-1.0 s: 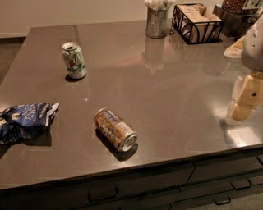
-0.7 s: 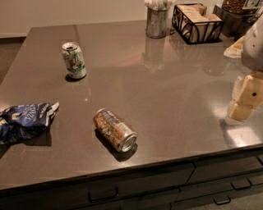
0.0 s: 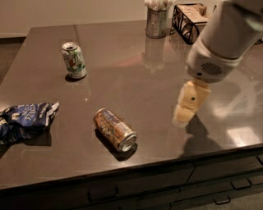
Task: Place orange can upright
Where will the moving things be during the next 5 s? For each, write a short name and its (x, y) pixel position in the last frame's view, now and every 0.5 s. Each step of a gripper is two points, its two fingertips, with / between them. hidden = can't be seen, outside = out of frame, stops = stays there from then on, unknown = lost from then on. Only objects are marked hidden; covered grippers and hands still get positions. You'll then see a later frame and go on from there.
orange can: (115, 130) (115, 130) (115, 130) (115, 130) (115, 130) (117, 129) (122, 126) (125, 109) (130, 91) (137, 92) (133, 88)
robot gripper: (178, 125)/(191, 61) (142, 126)/(163, 68) (114, 132)/(143, 78) (94, 137)/(132, 88) (87, 140)/(132, 96) (97, 139)/(129, 106) (106, 135)/(125, 113) (108, 118)/(126, 96) (113, 98)/(128, 79) (121, 99)/(132, 77) (117, 91)/(129, 70)

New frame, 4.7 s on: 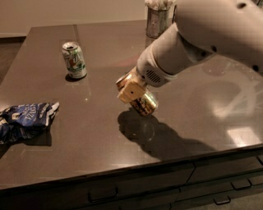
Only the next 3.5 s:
orange can: (137, 94) (130, 84) stops
robot gripper: (121, 100)/(131, 78) (115, 87)/(128, 66) (114, 83)/(127, 62) (115, 83)/(129, 63) (117, 84)/(130, 64) (116, 84)/(130, 65) (114, 89)/(133, 62) (111, 94)/(136, 59)

